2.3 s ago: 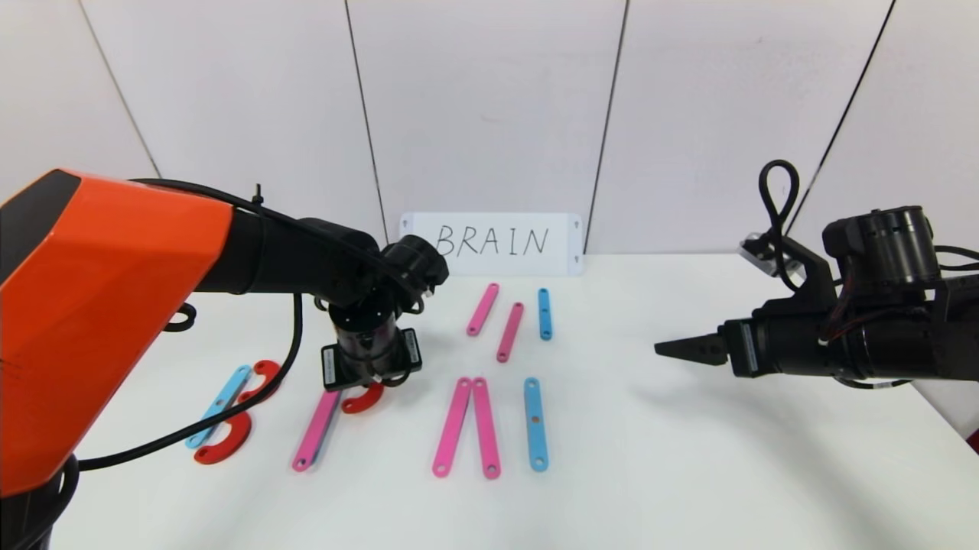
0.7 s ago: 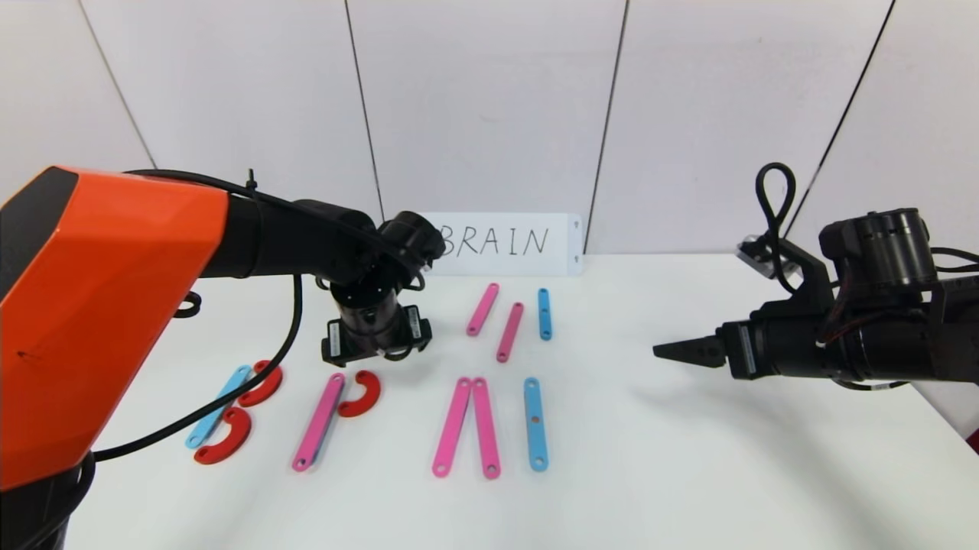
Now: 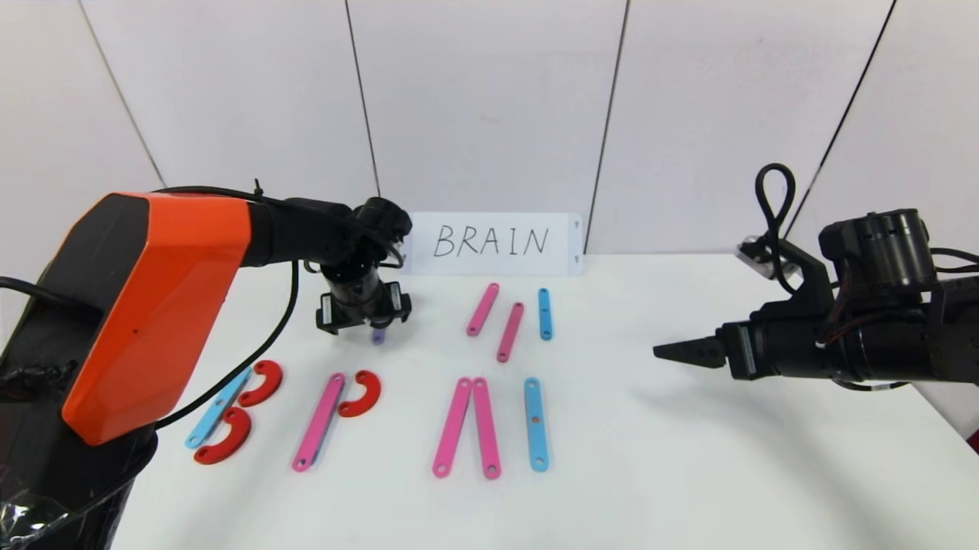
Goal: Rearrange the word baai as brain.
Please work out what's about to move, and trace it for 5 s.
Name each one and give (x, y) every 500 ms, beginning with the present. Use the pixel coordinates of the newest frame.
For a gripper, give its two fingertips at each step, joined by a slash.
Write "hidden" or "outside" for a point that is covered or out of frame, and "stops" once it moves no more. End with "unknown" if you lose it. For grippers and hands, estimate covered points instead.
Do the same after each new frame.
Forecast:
purple strip: (378, 319) (376, 319) (369, 319) (361, 312) (343, 323) (338, 365) (335, 408) (343, 427) (345, 438) (348, 446) (351, 447)
robot's left gripper: (339, 328)/(399, 317) (353, 327)/(389, 321) (367, 325)/(375, 324) (360, 315)/(368, 313) (340, 327)/(350, 324) (333, 370)/(343, 365) (329, 413)/(340, 408) (338, 430)/(349, 425) (342, 446)/(353, 441) stops

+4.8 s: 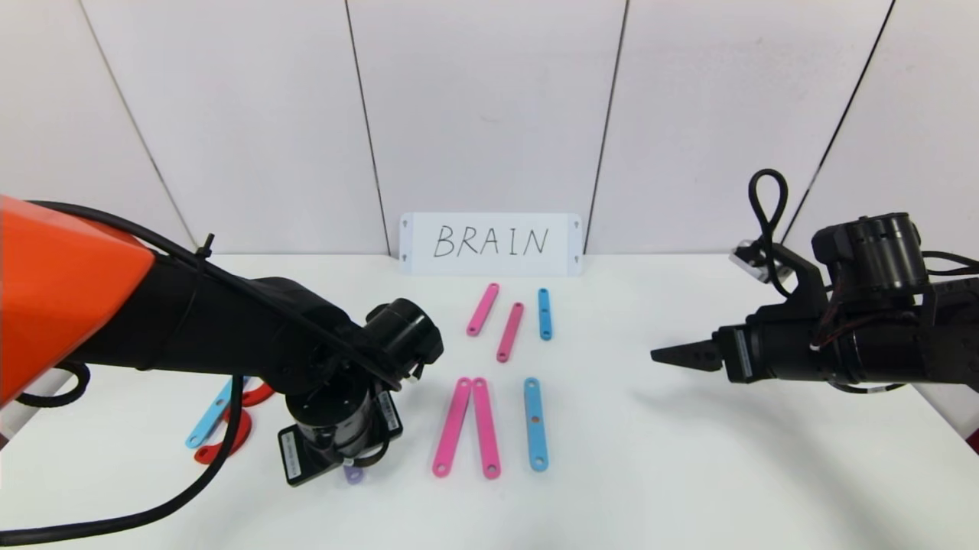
robot's left gripper: (342, 449)/(353, 444) (340, 446)/(363, 435) (316, 453)/(390, 419) (307, 438)/(389, 404) (287, 371)/(370, 355) (280, 298)/(347, 294) (264, 267)/(329, 264) (258, 258)/(323, 255) (256, 256)/(321, 253) (260, 258)/(326, 257) (264, 258)/(329, 258)
robot's right gripper: (662, 352)/(712, 345) (663, 354)/(712, 346) (662, 354)/(712, 346) (660, 345)/(708, 337) (655, 340)/(704, 335) (645, 346)/(698, 339) (636, 344)/(692, 334) (598, 302)/(659, 291) (525, 280)/(585, 270) (494, 280)/(550, 272) (469, 299)/(523, 287)

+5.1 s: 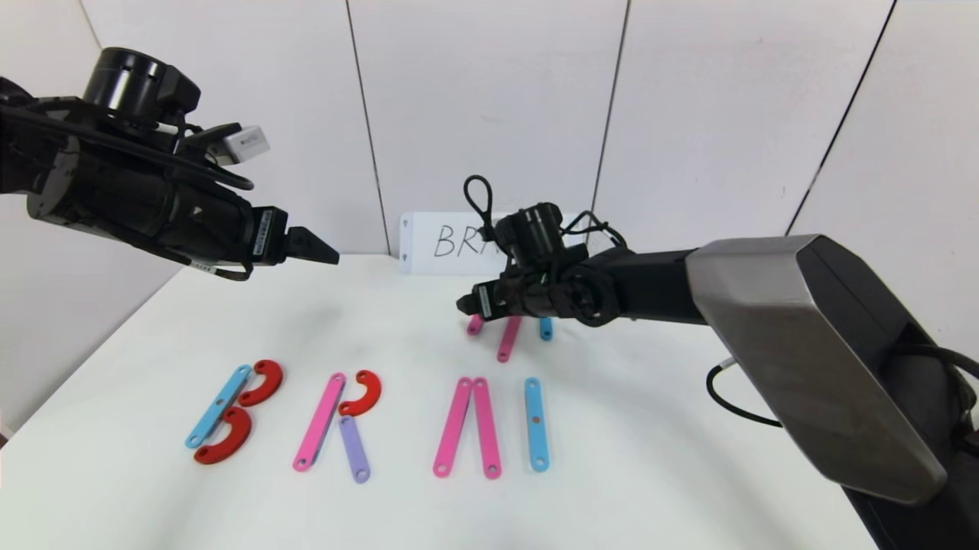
pink strip: (483, 309) (483, 309) (483, 309) (483, 309) (482, 309) (478, 312) (480, 298) (504, 287) (553, 318) (593, 347) (596, 372)
robot's right gripper: (467, 300)/(520, 288) (459, 309)/(510, 296) (455, 311)/(506, 298) (459, 313)/(508, 300) (471, 312)/(498, 305) (479, 311)/(487, 309) (477, 301)/(485, 299) (502, 271)/(510, 270) (550, 310)/(559, 309) (595, 351)/(605, 351) (604, 389)/(614, 389)

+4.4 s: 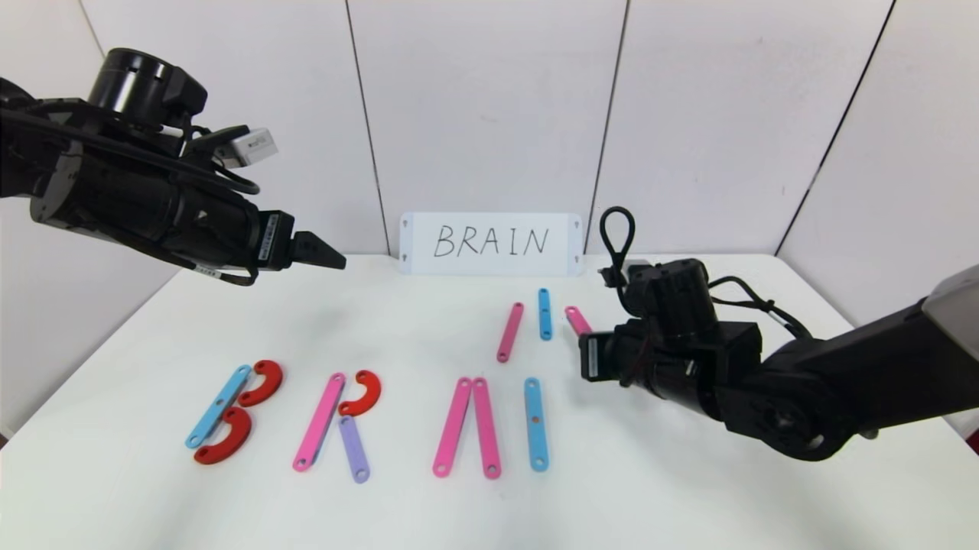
pink strip: (592, 342) (595, 367) (598, 392) (604, 402) stops
robot's right gripper: (589, 341)/(599, 340) (603, 385)/(614, 385) (600, 395)/(610, 395) (602, 400)/(612, 400) (599, 399)/(625, 402) (581, 395)/(648, 402) (576, 371)/(645, 374) (563, 321)/(627, 317) (548, 314)/(605, 307) (543, 315)/(598, 307) (545, 317)/(590, 311)

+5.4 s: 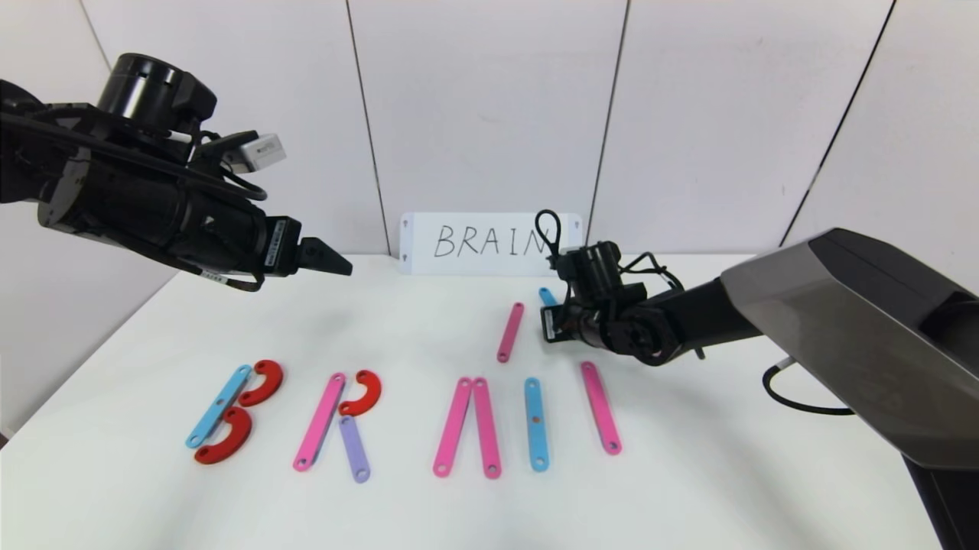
blue strip: (557, 312) (561, 312) (577, 313) (608, 333) (632, 360) (638, 385) (634, 388) (633, 392) stops
robot's right gripper: (560, 318)/(573, 316) (563, 318)/(571, 317) (573, 315)/(581, 314) (613, 336)/(621, 334) (647, 364)/(653, 361) (650, 393)/(656, 389) (644, 390)/(650, 386) (644, 395)/(651, 391) (644, 397)/(651, 394) (644, 402)/(656, 395) (630, 407)/(672, 384)

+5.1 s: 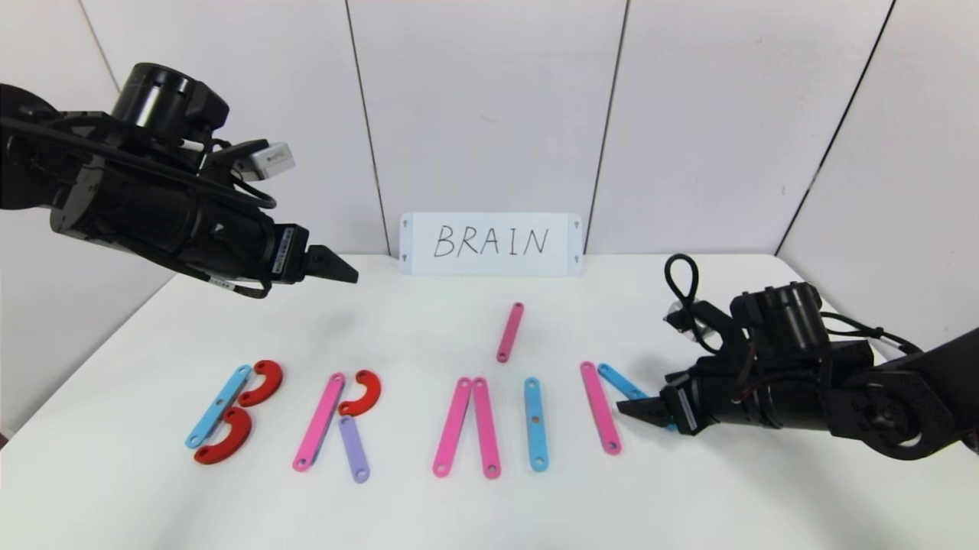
robot's right gripper: (627, 404)/(673, 380) (614, 401)/(664, 386) (601, 409)/(652, 395) (597, 388)/(650, 374) (546, 324)/(606, 311) (517, 312)/(573, 301) (502, 317)/(555, 306) (495, 326)/(548, 314) (494, 327)/(547, 315) (501, 327)/(538, 319) (515, 324)/(523, 323)

